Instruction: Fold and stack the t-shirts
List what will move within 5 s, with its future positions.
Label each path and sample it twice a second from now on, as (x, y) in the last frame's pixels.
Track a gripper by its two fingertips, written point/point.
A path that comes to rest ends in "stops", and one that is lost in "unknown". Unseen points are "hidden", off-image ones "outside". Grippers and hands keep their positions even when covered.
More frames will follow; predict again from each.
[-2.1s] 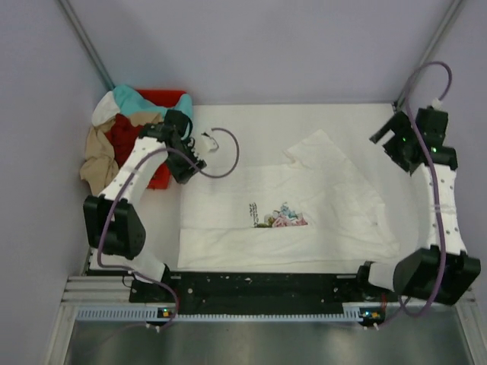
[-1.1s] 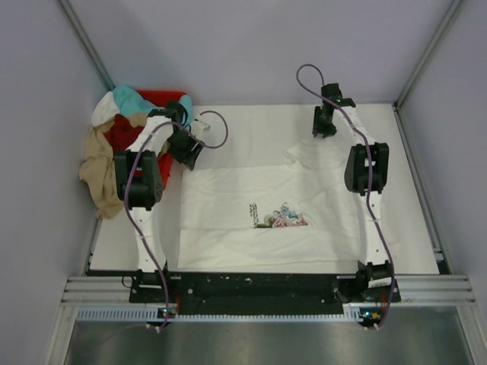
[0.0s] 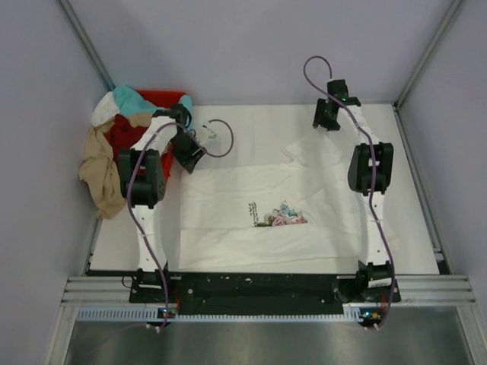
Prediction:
white t-shirt with floral print: (292, 211) (292, 211) (292, 211) (292, 213) (291, 222) (291, 228) stops
robot's left gripper: (184, 165)/(191, 173) (185, 176)/(186, 177) (185, 179)/(185, 179) (182, 178)/(182, 178) (182, 200)/(182, 200) (181, 203)/(181, 203) (181, 198)/(181, 198) (180, 216)/(180, 216) (180, 211)/(180, 211) (176, 218)/(177, 228) (184, 199)/(188, 208)
robot's right gripper: (315, 127)/(327, 130) (316, 128)/(325, 131) (318, 133)/(319, 133) (327, 135)/(328, 136) (357, 184)/(358, 184) (364, 194)/(365, 194) (366, 199)/(367, 199) (361, 222)/(362, 222) (368, 230)/(369, 231) (361, 228)/(378, 236) (329, 204)/(340, 206)

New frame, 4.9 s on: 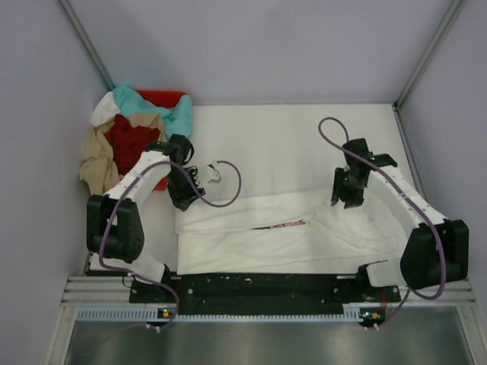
robot's left gripper: (182, 200)/(185, 210) (188, 197)/(194, 206) (188, 198)/(194, 206) (188, 198)/(194, 206) (187, 201)/(193, 210) (216, 191)/(220, 202) (290, 220)/(286, 235) (321, 235)/(315, 246) (324, 234)/(321, 242) (323, 236)/(319, 244) (320, 239)/(320, 239)
robot's right gripper: (334, 204)/(345, 206) (323, 198)/(324, 198) (313, 226)/(314, 226) (315, 213)/(316, 213) (327, 207)/(328, 207) (321, 228)/(322, 228) (317, 232)/(318, 233) (339, 209)/(340, 210) (343, 206)/(344, 207) stops

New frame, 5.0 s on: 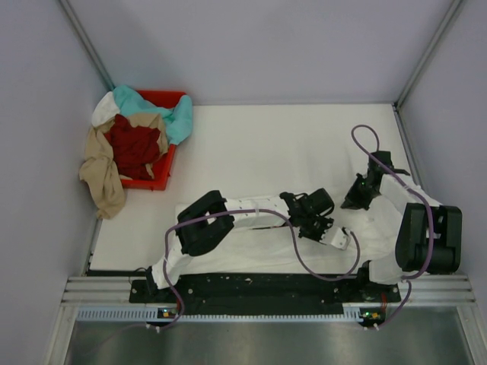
white t-shirt with floral print: (290, 231) (290, 231) (290, 231) (290, 230) (292, 218) (293, 188) (294, 188) stops
robot's left gripper: (320, 239)/(320, 239) (317, 238)/(317, 238) (305, 244)/(305, 244) (304, 234)/(300, 240) (238, 190)/(239, 197) (215, 198)/(217, 204) (216, 213)/(218, 219) (234, 256)/(233, 263) (243, 227)/(238, 248) (251, 243)/(241, 260) (249, 251)/(246, 256)
robot's right gripper: (342, 206)/(343, 207) (342, 211)/(343, 212) (343, 211)/(344, 212) (354, 200)/(355, 201) (352, 186)/(353, 187) (333, 132)/(333, 132) (355, 161)/(355, 162) (327, 133)/(328, 133) (328, 121)/(346, 123) (310, 225)/(314, 206) (317, 272)/(309, 261)

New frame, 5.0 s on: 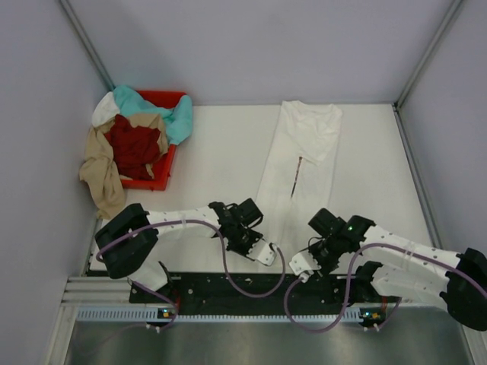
white t-shirt with floral print: (298, 186) (298, 189) (298, 178) (300, 166) (300, 162) (300, 160) (301, 160) (301, 160) (300, 161) (295, 172) (285, 193)
robot's left gripper: (249, 251)/(246, 255) (245, 256)/(245, 256) (260, 197)/(260, 197) (273, 166)/(273, 166) (274, 162)/(274, 162) (268, 151)/(273, 160) (265, 162)/(267, 178) (267, 194)/(264, 211) (264, 199)/(264, 199) (253, 207)/(253, 207) (233, 232)/(233, 232)
robot's right gripper: (317, 272)/(309, 261) (309, 270)/(308, 269) (307, 210)/(308, 209) (322, 181)/(323, 180) (327, 177)/(328, 177) (329, 169)/(334, 166) (323, 181)/(331, 168) (322, 222)/(323, 210) (322, 213)/(322, 212) (319, 220)/(318, 219) (313, 238)/(313, 236)

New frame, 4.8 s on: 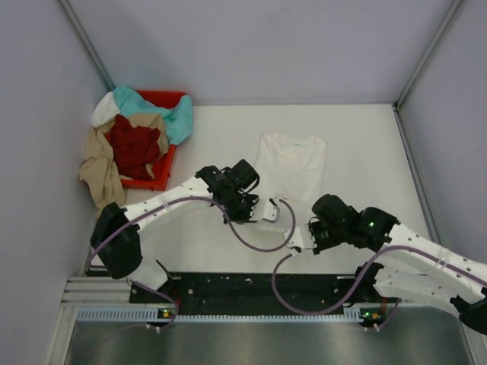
white t-shirt with floral print: (288, 186) (281, 202) (278, 198) (280, 190) (281, 186) (281, 186) (282, 182) (308, 171) (346, 154) (363, 143) (366, 140)
robot's left gripper: (241, 222)/(241, 222) (231, 217)/(231, 217) (250, 163)/(250, 163) (256, 151)/(256, 151) (249, 132)/(255, 143) (242, 151)/(250, 163) (233, 161)/(241, 172) (229, 160)/(237, 172) (223, 160)/(231, 172) (221, 159)/(230, 170) (222, 156)/(230, 167)
robot's right gripper: (315, 235)/(314, 234) (315, 224)/(315, 222) (324, 176)/(325, 175) (320, 170)/(320, 169) (329, 149)/(340, 147) (316, 176)/(332, 184) (312, 176)/(313, 176) (341, 161)/(341, 161) (372, 140)/(373, 140) (390, 130)/(391, 130) (383, 120)/(402, 123)

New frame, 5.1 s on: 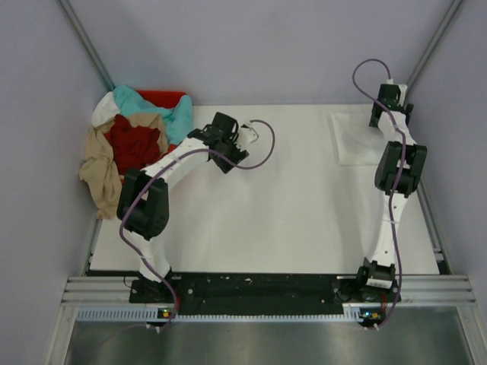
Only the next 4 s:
white t-shirt with floral print: (366, 139) (366, 139) (368, 136) (370, 131) (373, 126) stops
robot's left gripper: (222, 157)/(231, 168) (223, 162)/(231, 173) (223, 160)/(232, 172) (221, 159)/(229, 171) (218, 158)/(227, 170) (214, 156)/(223, 168) (212, 159)/(220, 171) (191, 158)/(207, 172) (169, 184)/(192, 191)
robot's right gripper: (381, 125)/(403, 129) (378, 139)/(379, 139) (360, 165)/(361, 166) (358, 148)/(359, 149) (365, 149)/(365, 150) (366, 117)/(366, 118) (358, 132)/(358, 133) (352, 122)/(375, 133) (334, 186)/(361, 188)

